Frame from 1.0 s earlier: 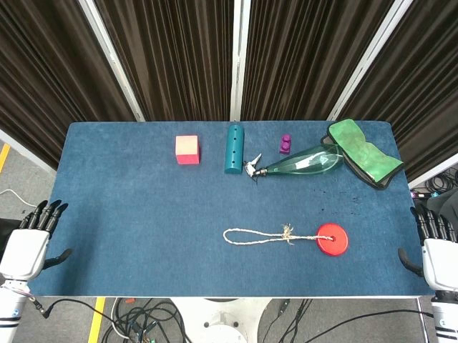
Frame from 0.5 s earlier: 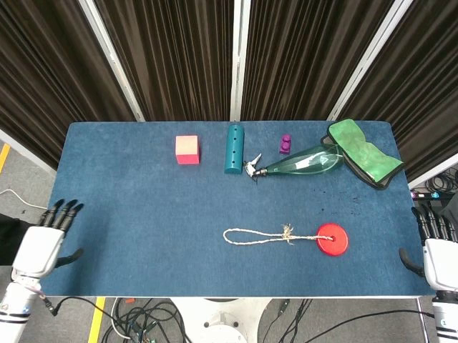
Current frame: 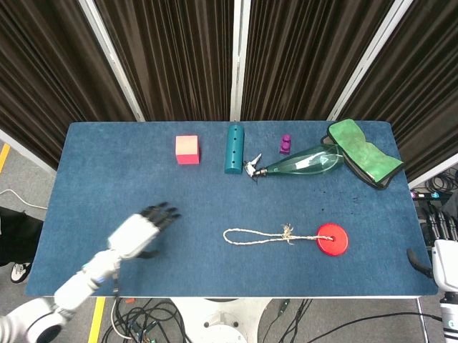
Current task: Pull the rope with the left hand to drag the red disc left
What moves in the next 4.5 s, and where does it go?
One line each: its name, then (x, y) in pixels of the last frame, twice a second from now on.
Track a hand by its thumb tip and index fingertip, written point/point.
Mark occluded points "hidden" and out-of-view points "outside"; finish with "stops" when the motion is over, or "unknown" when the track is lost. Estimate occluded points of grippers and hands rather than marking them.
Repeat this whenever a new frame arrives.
red disc: (332, 239) (332, 239) (332, 239) (330, 239) (296, 239) (287, 238) (200, 225) (146, 216) (136, 216) (136, 216)
knotted white rope: (276, 236) (276, 236) (276, 236) (274, 237) (250, 244) (235, 232) (150, 214) (98, 206) (103, 209) (130, 216)
left robot hand: (157, 252)/(180, 215) (205, 257)/(235, 229) (210, 262)/(238, 238) (205, 262)/(235, 235) (204, 254)/(226, 234) (182, 237)/(191, 225) (96, 220)/(102, 211) (45, 212)/(52, 202) (77, 211)/(87, 194) (136, 222)/(150, 188)
right robot hand: (409, 249)/(422, 208) (419, 251)/(437, 209) (422, 251)/(440, 209) (421, 251)/(439, 209) (420, 250)/(438, 209) (417, 249)/(434, 208) (414, 248)/(429, 207) stops

